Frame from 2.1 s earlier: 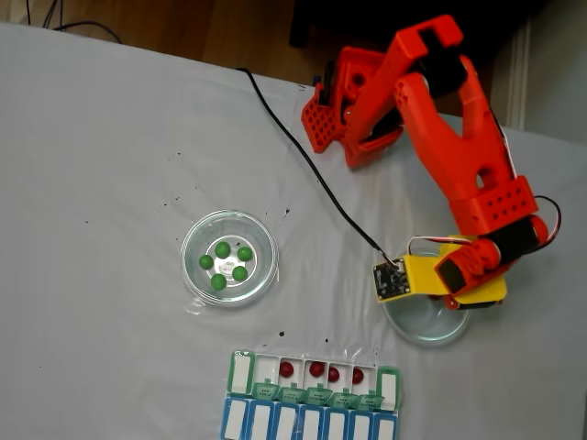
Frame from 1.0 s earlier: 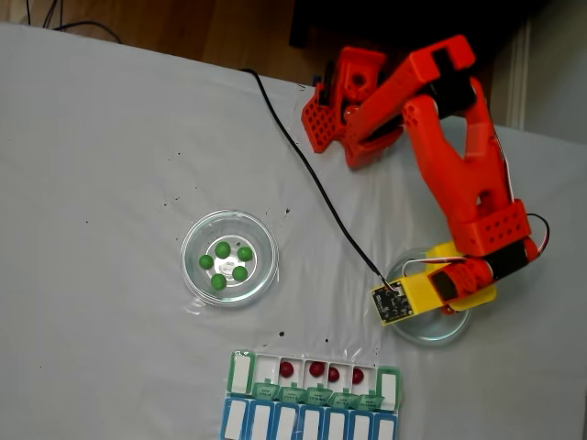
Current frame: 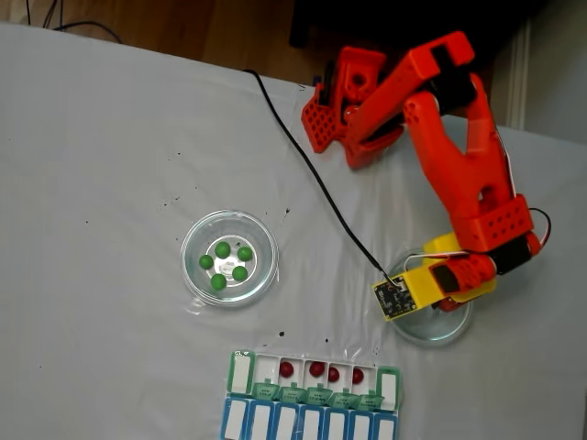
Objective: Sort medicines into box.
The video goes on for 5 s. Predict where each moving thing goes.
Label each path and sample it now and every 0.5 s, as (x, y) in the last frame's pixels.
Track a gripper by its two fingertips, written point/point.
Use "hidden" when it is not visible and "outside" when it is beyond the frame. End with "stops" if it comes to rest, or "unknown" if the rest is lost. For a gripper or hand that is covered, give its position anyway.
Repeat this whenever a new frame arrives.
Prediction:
red robot gripper: (419, 266)/(429, 295) (420, 269)/(431, 296) (421, 269)/(432, 296) (423, 268)/(434, 296) (423, 268)/(433, 293) (423, 269)/(431, 287) (423, 269)/(429, 283) (425, 272)/(431, 285) (422, 282)/(427, 297) (415, 298)/(419, 313) (355, 294)/(355, 310)

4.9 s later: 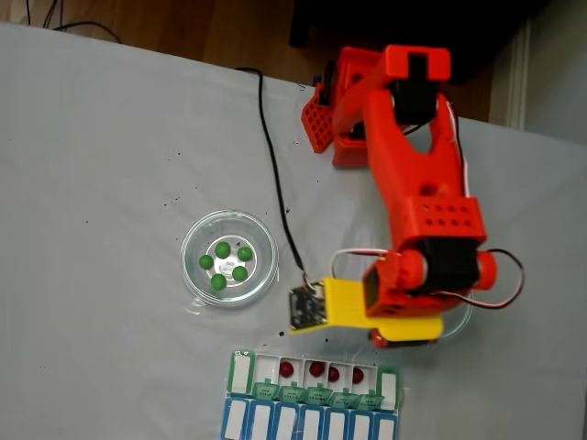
red robot gripper: (366, 295)/(366, 311) (314, 291)/(311, 307) (283, 309)/(280, 324) (276, 327)/(273, 341) (270, 343)/(268, 358) (270, 353)/(267, 368) (270, 356)/(267, 372) (271, 357)/(263, 391) (275, 344)/(271, 366) (279, 280)/(275, 300) (274, 246)/(267, 273)

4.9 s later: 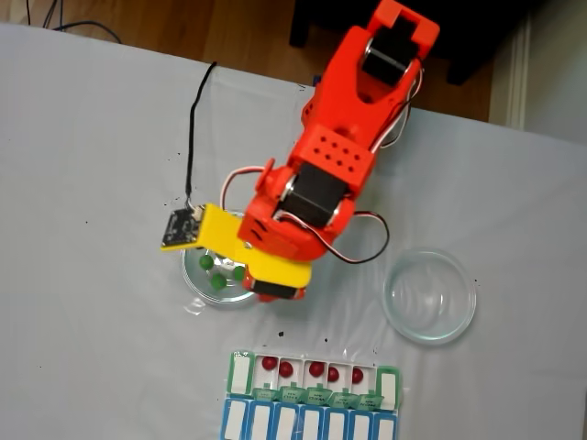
red robot gripper: (279, 249)/(272, 277) (252, 233)/(247, 256) (238, 223)/(233, 246) (239, 223)/(233, 246) (239, 221)/(230, 243) (240, 223)/(228, 253) (243, 228)/(228, 264) (246, 232)/(229, 268) (245, 236)/(228, 270) (245, 240)/(229, 271) (247, 243)/(235, 268)

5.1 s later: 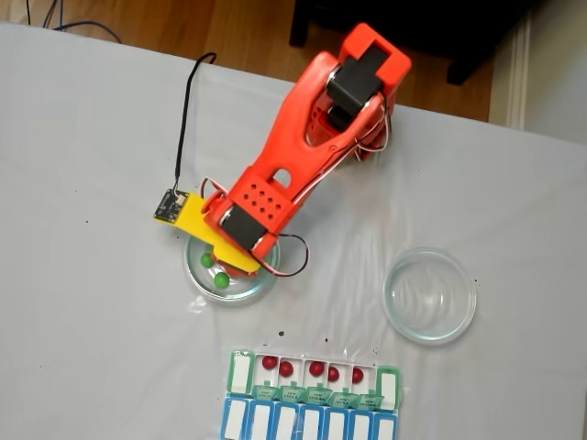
red robot gripper: (248, 244)/(236, 268) (245, 246)/(237, 264) (245, 246)/(238, 262) (245, 246)/(238, 261) (245, 246)/(238, 261) (245, 245)/(238, 259) (248, 242)/(241, 255) (249, 240)/(242, 254) (250, 240)/(244, 254) (257, 241)/(252, 256) (319, 287)/(318, 302)

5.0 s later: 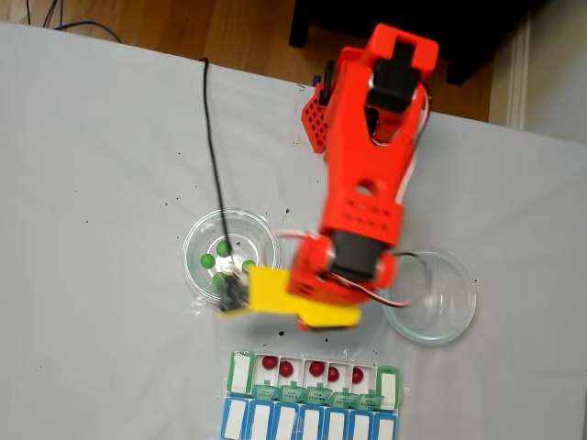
red robot gripper: (319, 287)/(318, 302) (347, 337)/(349, 352) (353, 363)/(355, 378) (354, 369)/(355, 384) (360, 368)/(360, 383) (362, 368)/(363, 385) (363, 368)/(365, 389) (354, 358)/(356, 379) (315, 315)/(315, 335) (269, 263)/(266, 284) (251, 244)/(246, 268)

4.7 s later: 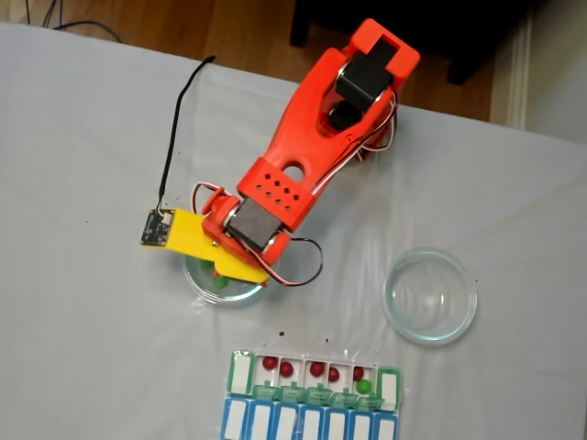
red robot gripper: (250, 243)/(246, 263) (252, 244)/(246, 271) (253, 246)/(246, 280) (251, 252)/(245, 281) (252, 256)/(248, 278) (251, 258)/(248, 276) (250, 259)/(247, 274) (247, 260)/(245, 275) (263, 269)/(259, 283) (308, 296)/(305, 311) (321, 330)/(319, 345)

